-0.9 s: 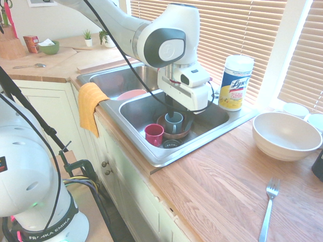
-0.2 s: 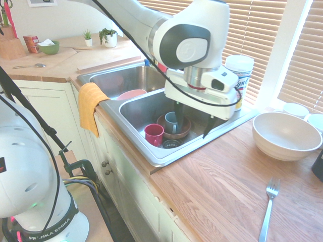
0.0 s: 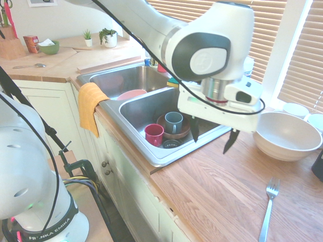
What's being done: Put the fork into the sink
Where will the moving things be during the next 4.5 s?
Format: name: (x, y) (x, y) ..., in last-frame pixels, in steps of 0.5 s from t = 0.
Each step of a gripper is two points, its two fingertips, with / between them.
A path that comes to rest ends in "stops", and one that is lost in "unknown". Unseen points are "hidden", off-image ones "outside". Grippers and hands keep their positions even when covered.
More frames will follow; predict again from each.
silver fork: (269, 210) (269, 210) (269, 210) (269, 210) (269, 210) (270, 209) (277, 201) (240, 161) (188, 109) (179, 125)
gripper: (225, 151)/(199, 141) (278, 187)/(246, 173) (288, 205)/(255, 188) (285, 210)/(253, 192) (282, 208)/(258, 195) (278, 204)/(266, 198) (280, 199)/(280, 199) (252, 126)/(252, 126) (188, 96)/(188, 96) (185, 124)/(185, 124)

